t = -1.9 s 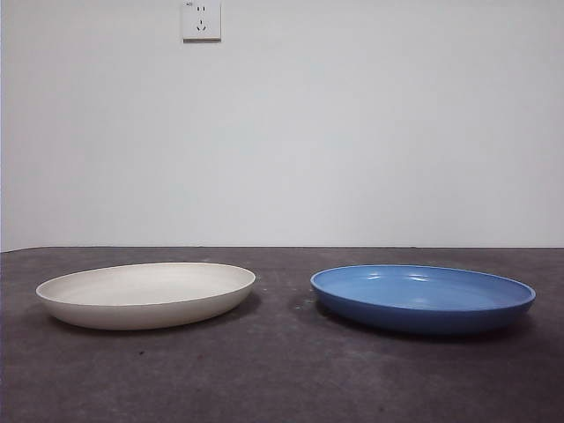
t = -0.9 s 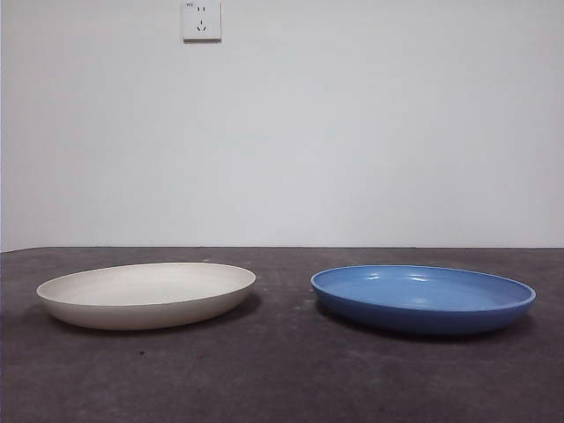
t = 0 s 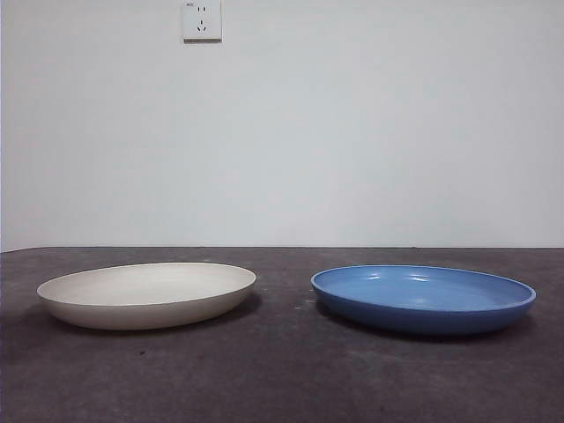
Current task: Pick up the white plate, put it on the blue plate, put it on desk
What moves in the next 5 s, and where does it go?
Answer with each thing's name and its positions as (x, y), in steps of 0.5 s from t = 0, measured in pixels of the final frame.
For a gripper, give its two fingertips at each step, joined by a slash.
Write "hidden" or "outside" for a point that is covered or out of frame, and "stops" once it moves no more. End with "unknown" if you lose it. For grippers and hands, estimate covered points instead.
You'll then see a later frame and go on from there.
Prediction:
white plate: (146, 295) (146, 295) (146, 295) (146, 295) (146, 295) (146, 295) (152, 295) (159, 247) (225, 173) (327, 178) (391, 234)
left gripper: outside (15, 42)/(0, 84) (47, 82)/(0, 122) (91, 166)/(18, 196) (108, 236)/(36, 257) (102, 280)/(44, 291) (82, 294)/(54, 292) (81, 242)/(64, 237) (145, 168)/(128, 163) (239, 173)/(223, 170) (297, 226)/(284, 224)

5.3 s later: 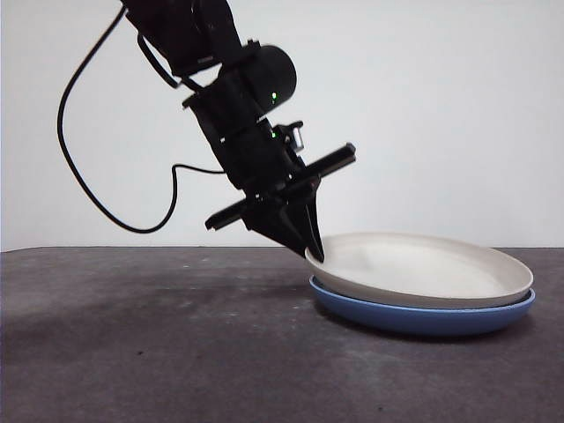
white plate: (420, 271) (421, 286) (421, 286) (421, 286) (421, 286) (421, 286) (421, 286) (421, 286) (421, 286) (419, 285) (414, 281)
left gripper: (322, 261)/(310, 259) (344, 260)/(307, 275) (327, 121)/(283, 145) (218, 0)/(175, 26) (151, 0)/(109, 45) stops
right gripper: outside outside outside outside outside outside (503, 137)/(562, 161) (480, 228)/(546, 248) (478, 275)/(531, 285) (488, 290)/(524, 289) (499, 288)/(519, 284)

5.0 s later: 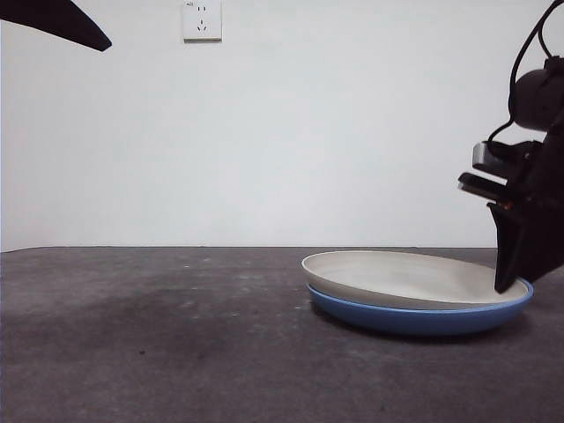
white plate: (415, 284) (401, 216) (322, 198) (289, 233) (272, 275) (274, 282) stops
blue plate: (420, 298) (405, 231) (326, 213) (293, 250) (276, 292) stops
left gripper: (152, 0)/(110, 47) (152, 0)/(110, 47) (152, 0)/(110, 47) (152, 0)/(110, 47) (152, 0)/(110, 47) (152, 0)/(110, 47) (152, 0)/(110, 47) (152, 0)/(110, 47) (152, 0)/(110, 47) (152, 0)/(109, 45) (142, 4)/(115, 34)
right gripper: (500, 292)/(520, 287) (483, 211)/(503, 207) (407, 200)/(425, 197) (376, 237)/(392, 236) (358, 277)/(377, 280) (345, 256)/(386, 275) (355, 167)/(399, 189) (419, 65)/(466, 98) (489, 8)/(536, 39) (502, 0)/(548, 29) (510, 0)/(539, 18)

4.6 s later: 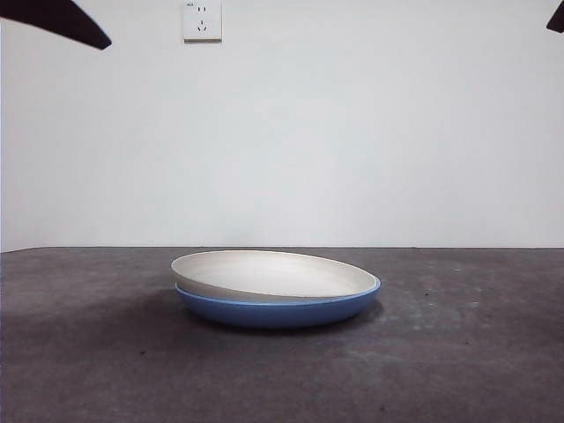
left gripper: (152, 0)/(109, 45) (140, 5)/(117, 30) (129, 8)/(122, 16) outside outside outside outside outside outside outside outside
right gripper: (502, 0)/(548, 28) (512, 0)/(536, 14) (520, 0)/(527, 4) (520, 0)/(527, 4) (520, 0)/(527, 4) (520, 0)/(527, 4) (520, 0)/(527, 4) (520, 0)/(527, 4) (520, 0)/(527, 4) (520, 0)/(527, 4) outside

